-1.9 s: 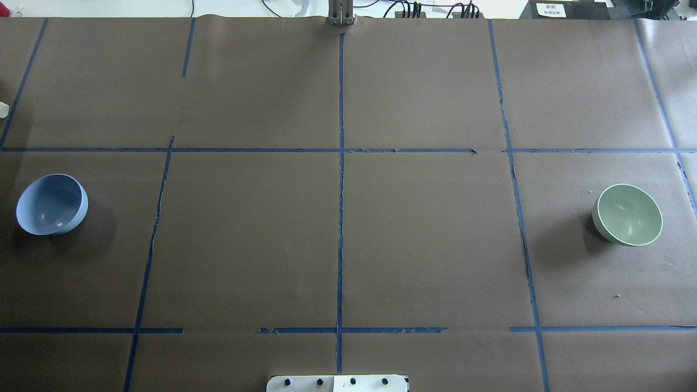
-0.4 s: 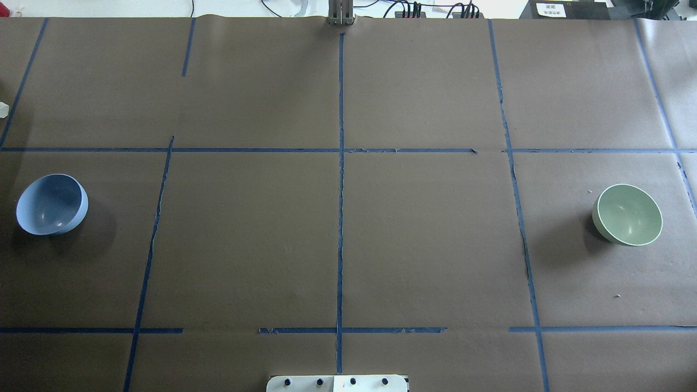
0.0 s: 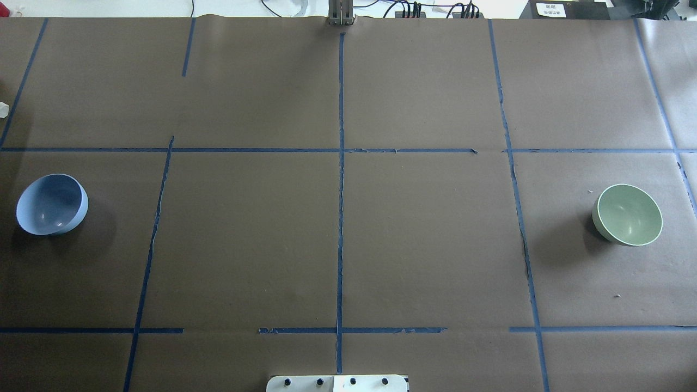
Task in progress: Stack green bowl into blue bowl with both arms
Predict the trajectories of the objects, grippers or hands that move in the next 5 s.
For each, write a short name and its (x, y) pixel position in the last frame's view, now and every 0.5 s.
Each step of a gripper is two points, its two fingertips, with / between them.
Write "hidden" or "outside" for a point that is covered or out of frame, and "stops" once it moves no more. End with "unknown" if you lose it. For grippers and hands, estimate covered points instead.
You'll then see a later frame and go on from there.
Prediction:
blue bowl: (52, 205) (52, 205) (52, 205) (53, 205) (64, 203) (126, 159) (202, 172) (278, 185) (341, 197) stops
robot's left gripper: outside outside/(9, 195) outside/(36, 206) (26, 213)/(36, 212) (43, 209)/(44, 208) (105, 171)/(106, 170) (261, 182)/(263, 181) (313, 199)/(315, 199) (309, 206)/(320, 202) (286, 195)/(325, 181) (226, 177)/(273, 164)

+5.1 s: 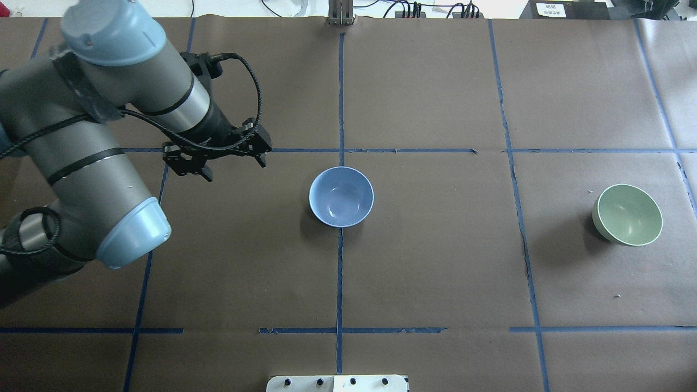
green bowl: (627, 215) (627, 215) (627, 215) (627, 215) (628, 217) (607, 180) (546, 124) (469, 136) (391, 155) (344, 164) (340, 172)
robot's left gripper: (213, 176)/(261, 163) (127, 172)/(182, 164) (59, 175)/(119, 172) (45, 175)/(106, 173) (42, 174)/(103, 172) (2, 168)/(64, 170) outside outside outside outside outside
robot's right gripper: outside (689, 197)/outside (651, 218)/(687, 223) (641, 224)/(669, 229) (649, 224)/(651, 224) (632, 193)/(633, 193) (568, 139)/(569, 139) (466, 140)/(467, 140) (395, 177)/(397, 177) (373, 178)/(375, 179) (367, 186)/(369, 187)

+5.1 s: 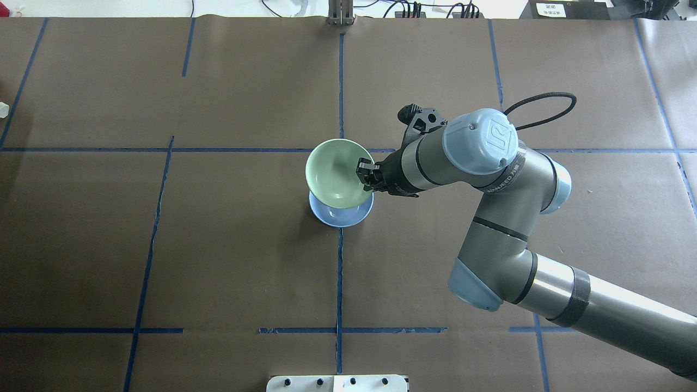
green bowl: (340, 173) (344, 191) stops
robot's right gripper: (367, 186)/(369, 187) (362, 185)/(372, 189) (354, 173)/(390, 191) (399, 155)/(440, 169) (529, 142)/(573, 139) (663, 150)/outside outside outside outside outside outside

